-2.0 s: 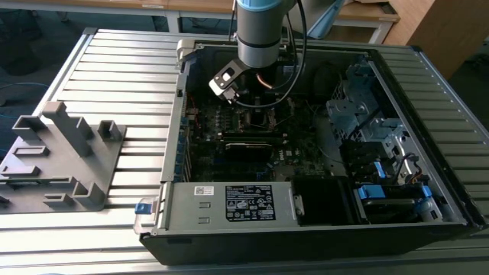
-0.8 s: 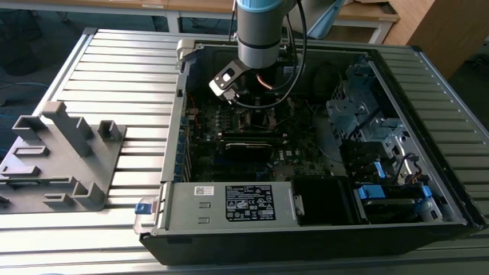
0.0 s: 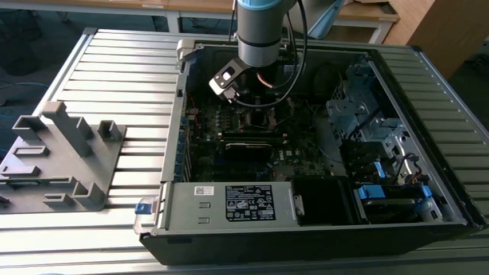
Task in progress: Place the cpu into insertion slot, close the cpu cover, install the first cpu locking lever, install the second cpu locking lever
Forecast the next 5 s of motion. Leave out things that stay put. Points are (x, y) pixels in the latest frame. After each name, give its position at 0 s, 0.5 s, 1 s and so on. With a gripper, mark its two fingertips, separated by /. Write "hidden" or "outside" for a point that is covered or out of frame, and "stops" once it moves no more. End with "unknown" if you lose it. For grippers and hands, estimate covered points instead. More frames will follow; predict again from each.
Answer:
gripper: (256, 129)/(255, 113) (256, 126)/(255, 110) (256, 125)/(256, 109) (256, 125)/(256, 109) (256, 123)/(256, 113) stops

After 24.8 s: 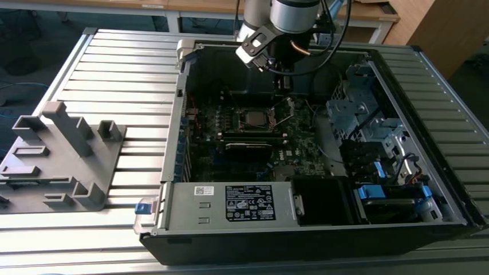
gripper: (277, 102)/(277, 102) (279, 102)/(279, 102) (280, 102)/(280, 102) (280, 102)/(280, 102) (284, 102)/(284, 102) (285, 102)/(285, 102) (287, 102)/(287, 102) (292, 102)/(292, 102) (298, 102)/(298, 102) (302, 103)/(302, 103) (302, 105)/(302, 105)

